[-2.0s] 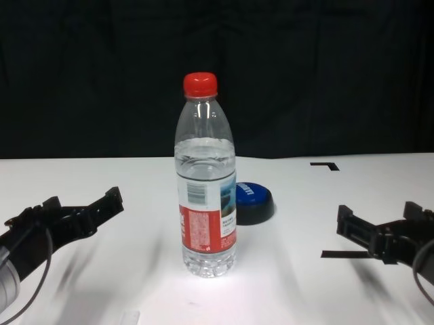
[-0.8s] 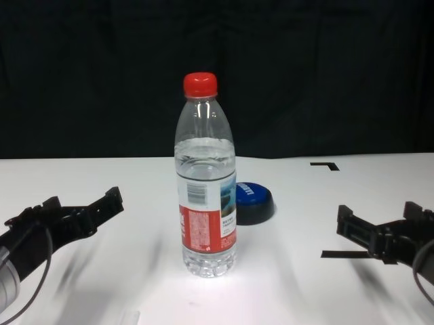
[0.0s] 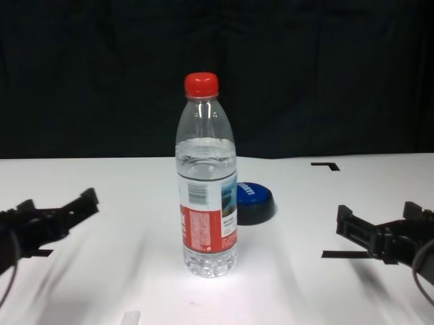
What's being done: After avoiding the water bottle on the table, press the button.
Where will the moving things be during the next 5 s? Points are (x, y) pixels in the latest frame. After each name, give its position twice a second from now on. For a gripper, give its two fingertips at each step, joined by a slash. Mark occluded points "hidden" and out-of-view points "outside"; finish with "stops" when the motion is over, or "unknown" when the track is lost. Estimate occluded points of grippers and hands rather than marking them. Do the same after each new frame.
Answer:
robot's left gripper: (10, 185)/(76, 193) (16, 176)/(84, 192) (56, 184)/(124, 212) (84, 193)/(149, 223) (104, 194)/(167, 224) (115, 198)/(176, 227) (110, 196)/(172, 226) (82, 179)/(145, 211) (39, 148)/(101, 183) (8, 130)/(67, 161) (37, 115)/(89, 144)

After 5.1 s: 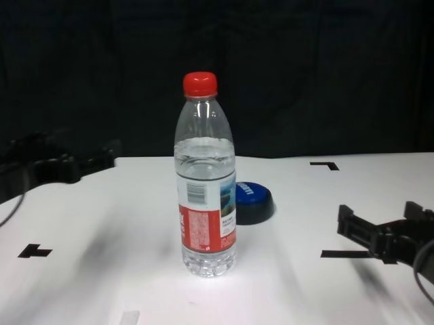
robot's left gripper: (48, 113)/(99, 142) (92, 105)/(139, 135) (100, 105)/(145, 137) (92, 114)/(134, 148) (90, 127)/(130, 163) (99, 126)/(138, 163) (121, 117)/(157, 154) (136, 111)/(171, 147) (149, 102)/(183, 138) (157, 102)/(190, 137) (162, 106)/(194, 142)

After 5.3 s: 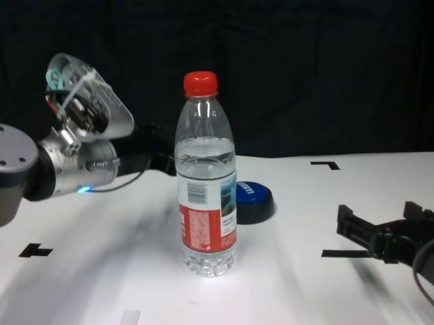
robot's left gripper: (163, 112)/(194, 148) (160, 122)/(191, 158) (159, 128)/(189, 164) (156, 127)/(186, 162) (147, 116)/(179, 151) (148, 115)/(180, 150) (142, 110)/(174, 145) (122, 102)/(156, 137) (110, 91)/(145, 129) (96, 82)/(131, 123) (75, 75)/(114, 120)

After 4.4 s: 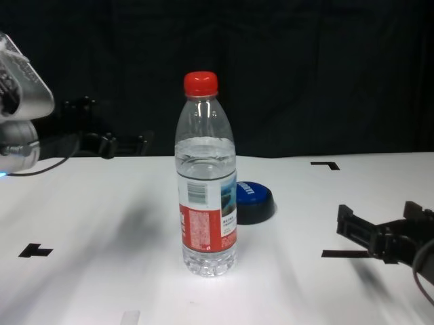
robot's left gripper: (100, 83)/(135, 125) (80, 76)/(118, 120) (53, 72)/(95, 118) (25, 72)/(73, 115) (4, 75)/(57, 116) (3, 90)/(59, 130) (33, 119)/(89, 156) (60, 138)/(118, 176) (60, 153)/(123, 192) (59, 171)/(123, 212) (57, 181)/(121, 222)

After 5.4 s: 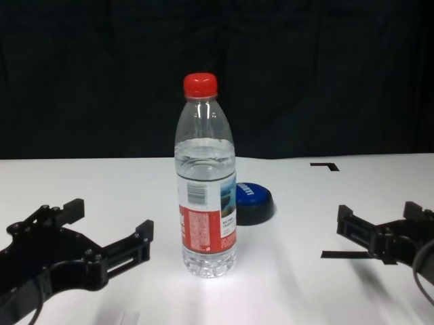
robot's right gripper: (340, 201)/(400, 202) (340, 201)/(400, 202) (340, 201)/(400, 202) (340, 201)/(400, 202) (340, 201)/(400, 202) (342, 200)/(402, 202) (348, 199)/(407, 202) (357, 197)/(414, 201) (361, 193)/(416, 195) (367, 181)/(419, 183) (364, 172)/(408, 173)

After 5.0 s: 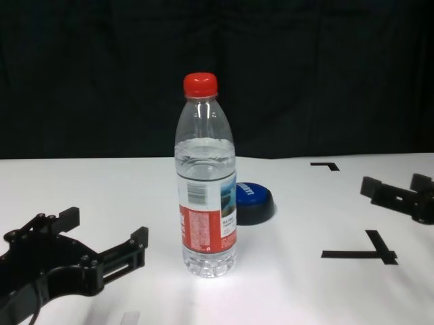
robot's right gripper: (364, 172)/(408, 173) (352, 169)/(391, 167) (330, 179)/(365, 172) (318, 205)/(350, 188) (320, 213)/(353, 195) (330, 212)/(364, 195) (331, 213)/(365, 196) (330, 211)/(364, 194) (330, 202)/(363, 186) (331, 192)/(364, 176) (332, 180)/(363, 164)

